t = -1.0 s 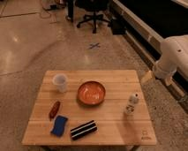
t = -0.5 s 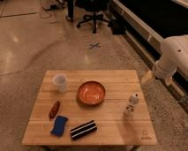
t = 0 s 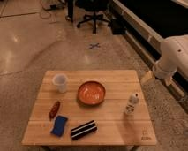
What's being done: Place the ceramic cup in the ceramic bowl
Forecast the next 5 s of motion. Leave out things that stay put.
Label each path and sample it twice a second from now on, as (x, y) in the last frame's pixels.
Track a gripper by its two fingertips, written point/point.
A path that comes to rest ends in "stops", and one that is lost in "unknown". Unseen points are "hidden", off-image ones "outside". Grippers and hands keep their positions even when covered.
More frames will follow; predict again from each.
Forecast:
robot's right gripper: (164, 84)/(141, 85) (164, 84)/(141, 85) (164, 84)/(141, 85) (158, 81)/(136, 82) (140, 72)/(119, 75) (120, 69)/(101, 74) (101, 71)/(83, 78) (97, 73)/(79, 80) (94, 72)/(76, 79) (82, 69)/(66, 77) (75, 68)/(60, 78)

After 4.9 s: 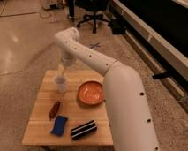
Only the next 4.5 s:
translucent white cup: (61, 83) (61, 83) (61, 83) (61, 83) (60, 82) (67, 80) (77, 82) (86, 85) (89, 86) (92, 87)
robot's right gripper: (76, 68)/(60, 78) (73, 70)/(59, 79) (72, 73)/(58, 82) (69, 80)/(59, 85) (64, 79)/(63, 80) (72, 77)/(71, 78) (84, 79)/(83, 79) (94, 83)/(89, 84) (101, 83)/(88, 87) (103, 81)/(89, 84)

